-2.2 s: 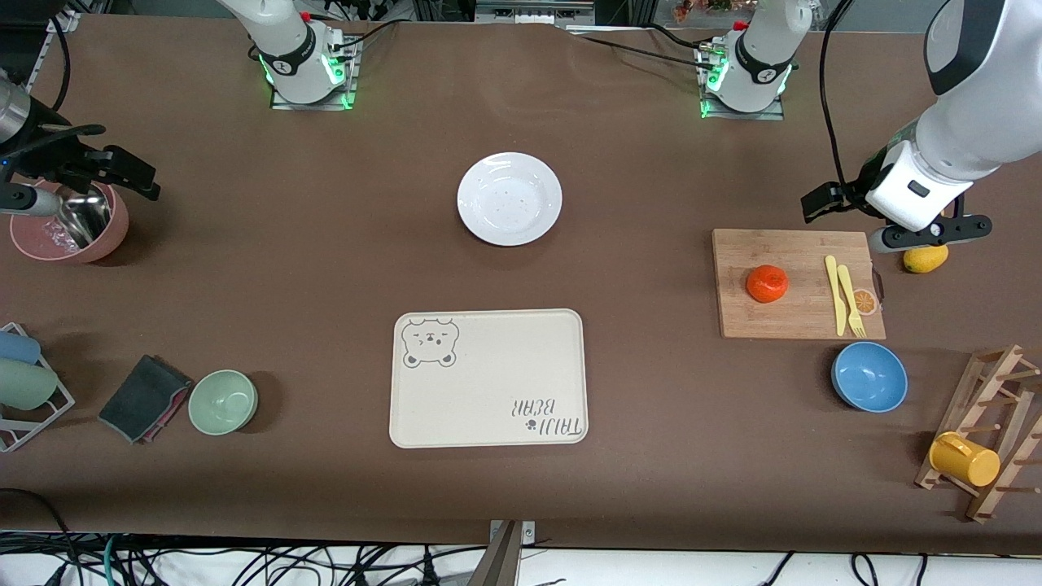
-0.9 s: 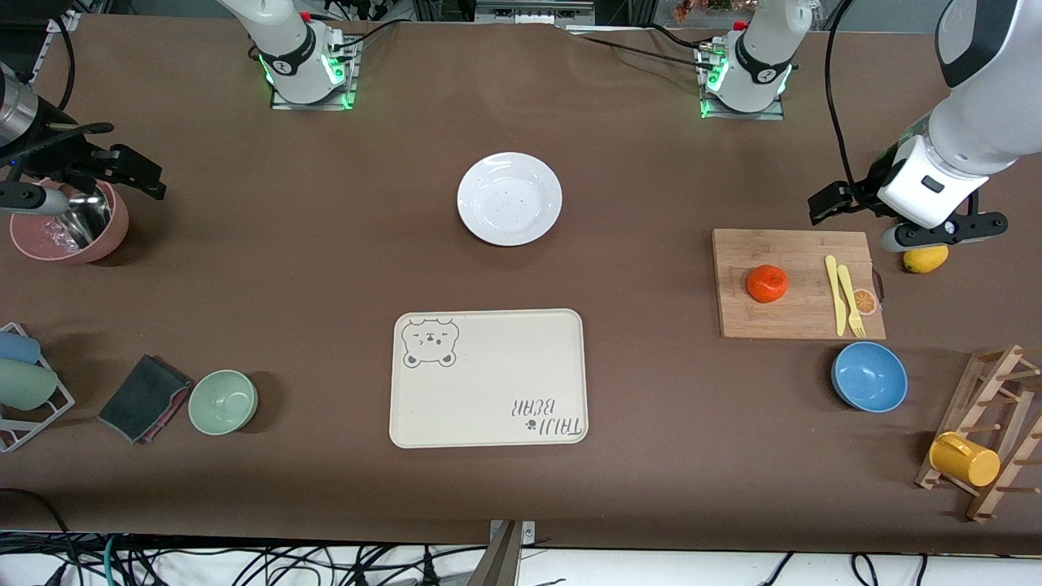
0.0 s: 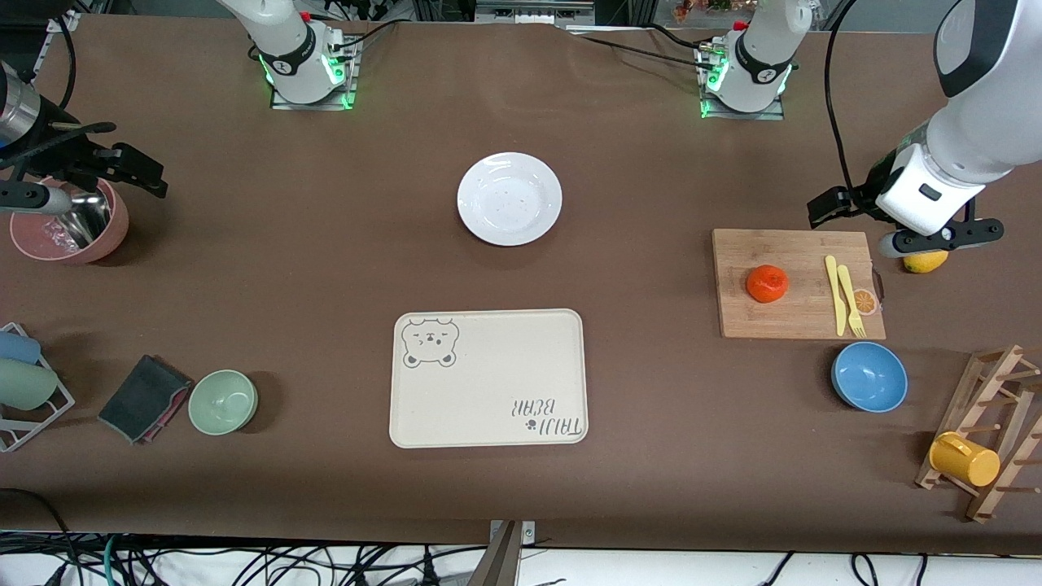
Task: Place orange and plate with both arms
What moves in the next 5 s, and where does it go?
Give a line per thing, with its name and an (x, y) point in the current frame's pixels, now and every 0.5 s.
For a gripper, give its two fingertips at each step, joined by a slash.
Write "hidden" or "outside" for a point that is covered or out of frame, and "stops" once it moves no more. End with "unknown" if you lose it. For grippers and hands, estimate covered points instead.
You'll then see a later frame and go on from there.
orange: (767, 283) (767, 283) (767, 283) (767, 283) (767, 283) (767, 283) (769, 284) (773, 285) (706, 266) (635, 246) hidden
robot's left gripper: (812, 222)/(869, 214) (820, 223)/(877, 214) (838, 225)/(895, 214) (809, 246)/(861, 236) (780, 279)/(826, 269) (757, 282)/(798, 274) (747, 288)/(786, 280) (757, 290)/(788, 284) (722, 277)/(757, 275) (634, 256)/(669, 257) (540, 211)/(574, 213)
robot's right gripper: (98, 187)/(161, 192) (100, 186)/(163, 191) (100, 186)/(163, 190) (101, 185)/(164, 189) (101, 184)/(164, 189) (100, 184)/(163, 189) (99, 184)/(162, 189) (99, 184)/(162, 189) (100, 184)/(163, 189) (118, 184)/(179, 188) (169, 190)/(222, 189)

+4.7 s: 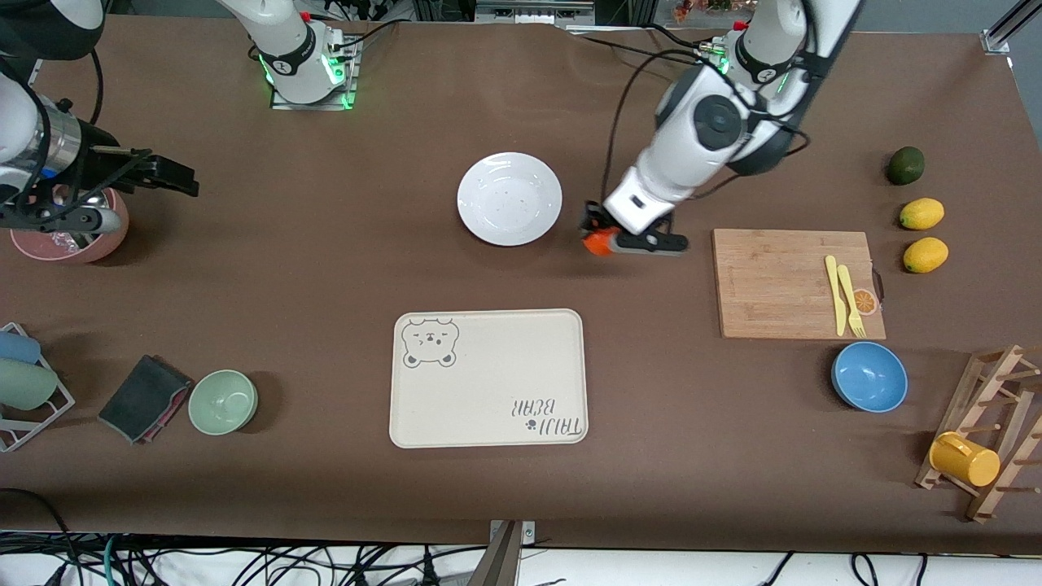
orange: (604, 238) hidden hidden hidden (513, 202) (513, 202) (513, 202) (513, 202) (513, 202) (511, 215) (493, 273)
white plate: (510, 199) (510, 199) (510, 199) (509, 198) (508, 197) (508, 197) (508, 197) (508, 197) (508, 197) (507, 206) (489, 263)
robot's left gripper: (586, 236)/(620, 238) (522, 213)/(556, 212) (505, 213)/(536, 211) (497, 201)/(528, 200) (502, 214)/(543, 209) (606, 241)/(657, 230) (763, 249)/(818, 233) (855, 221)/(912, 204) (849, 178)/(910, 170) (855, 171)/(917, 165) (882, 183)/(943, 176)
robot's right gripper: (134, 187)/(192, 190) (212, 195)/(257, 186) (258, 211)/(293, 195) (309, 205)/(330, 185) (360, 222)/(369, 205) (417, 236)/(430, 218) (434, 228)/(448, 209) (462, 223)/(475, 206) (470, 217)/(472, 215) (472, 217)/(473, 216) (465, 262)/(465, 261)

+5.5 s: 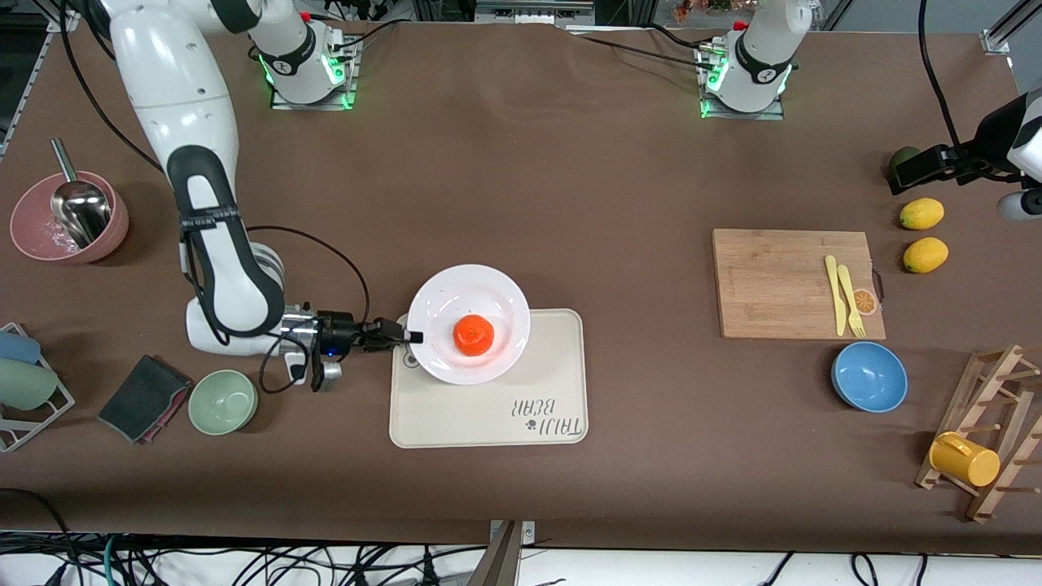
orange: (472, 335) (488, 363) (495, 373) stops
white plate: (469, 324) (483, 352) (490, 363) stops
robot's right gripper: (422, 337)/(422, 336) (437, 364)/(438, 364) (445, 373)/(446, 373) (426, 381)/(441, 370) (387, 382)/(417, 365) (305, 358)/(348, 335) (211, 296)/(267, 273) (143, 227)/(205, 214) (77, 205)/(144, 199) (84, 190)/(149, 192) (84, 190)/(149, 192)

